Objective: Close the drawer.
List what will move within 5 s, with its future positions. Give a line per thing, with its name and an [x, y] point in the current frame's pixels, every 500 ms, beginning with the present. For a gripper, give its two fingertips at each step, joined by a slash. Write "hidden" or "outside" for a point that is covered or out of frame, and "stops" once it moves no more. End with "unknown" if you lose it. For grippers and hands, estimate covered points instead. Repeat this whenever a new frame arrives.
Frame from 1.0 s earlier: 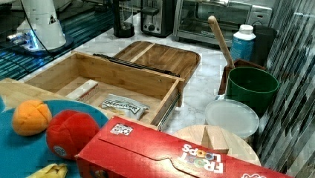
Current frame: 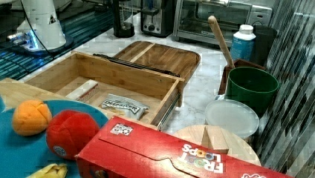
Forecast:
wooden drawer with black handle: [107, 92] [107, 92] [107, 92] [107, 92] [107, 92] [107, 92] [107, 92] [104, 95] [99, 99] [87, 112] [73, 126]
robot gripper: outside outside outside outside outside outside [132, 63]/[134, 62] [129, 65]/[131, 64] [125, 69]/[127, 68] [120, 82]/[122, 80] [110, 95]/[113, 94]

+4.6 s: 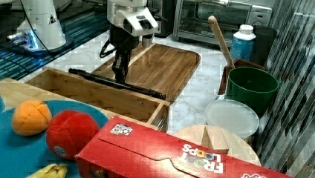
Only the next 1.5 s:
wooden drawer with black handle: [85, 115] [70, 129] [61, 137] [61, 137]
robot gripper: [119, 84]/[122, 83] [107, 98]/[110, 97] [101, 107]/[104, 106] [103, 108]/[106, 107]

